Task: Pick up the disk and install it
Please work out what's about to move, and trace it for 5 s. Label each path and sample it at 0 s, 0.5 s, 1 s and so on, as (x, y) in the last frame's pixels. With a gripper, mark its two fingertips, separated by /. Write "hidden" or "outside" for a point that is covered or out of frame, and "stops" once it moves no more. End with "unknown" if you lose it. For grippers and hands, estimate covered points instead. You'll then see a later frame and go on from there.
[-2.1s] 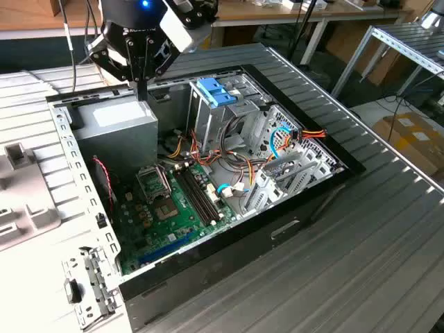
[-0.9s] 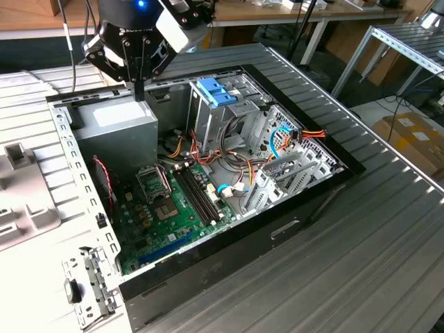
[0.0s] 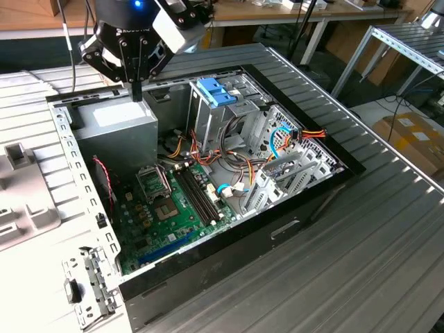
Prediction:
gripper: (144, 105)/(143, 105) (143, 105)/(142, 105) (141, 105)/(141, 105) (140, 105)/(140, 106) (139, 106)/(139, 106) (138, 106)/(138, 106) (136, 106)/(136, 107) (135, 107)/(135, 107) (134, 107)/(133, 107) stops

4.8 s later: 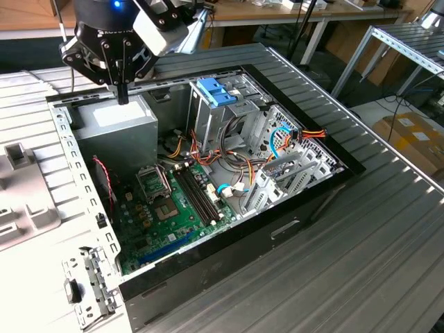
gripper: (131, 108)/(131, 108) (130, 108)/(130, 108) (129, 109)/(129, 109) (127, 109)/(127, 109) (126, 109)/(126, 109) (125, 109)/(125, 110) (124, 110)/(124, 110) (123, 110)/(123, 110) stops

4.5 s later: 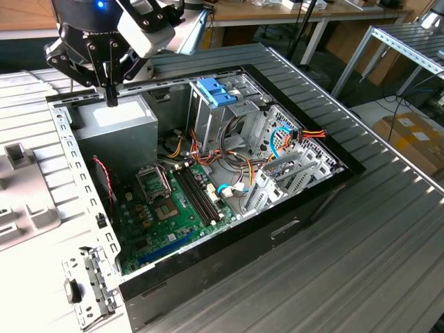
gripper: (121, 111)/(121, 111) (120, 111)/(120, 111) (118, 111)/(118, 111) (118, 112)/(117, 112) (117, 112)/(116, 112) (116, 112)/(116, 112) (115, 112)/(114, 112) (114, 112)/(114, 113) (113, 113)/(113, 113) (112, 113)/(112, 113) (110, 114)/(110, 114)

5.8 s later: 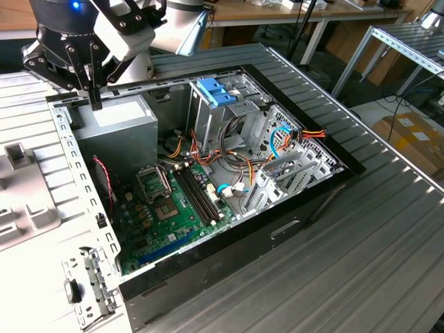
gripper: (107, 115)/(106, 115) (105, 115)/(104, 115) (102, 116)/(101, 116) (100, 116)/(99, 117) (97, 117)/(97, 117) (95, 118)/(95, 118) (93, 118)/(93, 118) (91, 119)/(90, 119) (87, 120)/(87, 120) (84, 121)/(84, 121) (80, 122)/(80, 122)

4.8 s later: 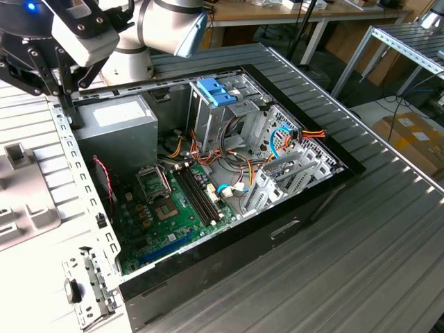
gripper: (82, 121)/(81, 121) (78, 122)/(77, 123) (74, 124)/(74, 124) (71, 125)/(70, 125) (67, 126)/(66, 126) (64, 127)/(63, 127) (60, 128)/(59, 128) (57, 129)/(56, 129) (54, 129)/(53, 130) (50, 130)/(50, 130) (48, 131)/(47, 131)

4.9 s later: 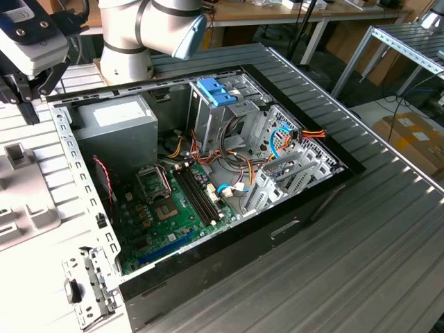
gripper: (48, 131)/(48, 131) (46, 132)/(45, 132) (40, 133)/(40, 133) (36, 135)/(35, 135) (32, 136)/(31, 136) (28, 137)/(27, 137) (24, 138)/(23, 138) (20, 139)/(20, 139) (16, 140)/(16, 140) (12, 141)/(11, 141) (6, 143)/(6, 143)

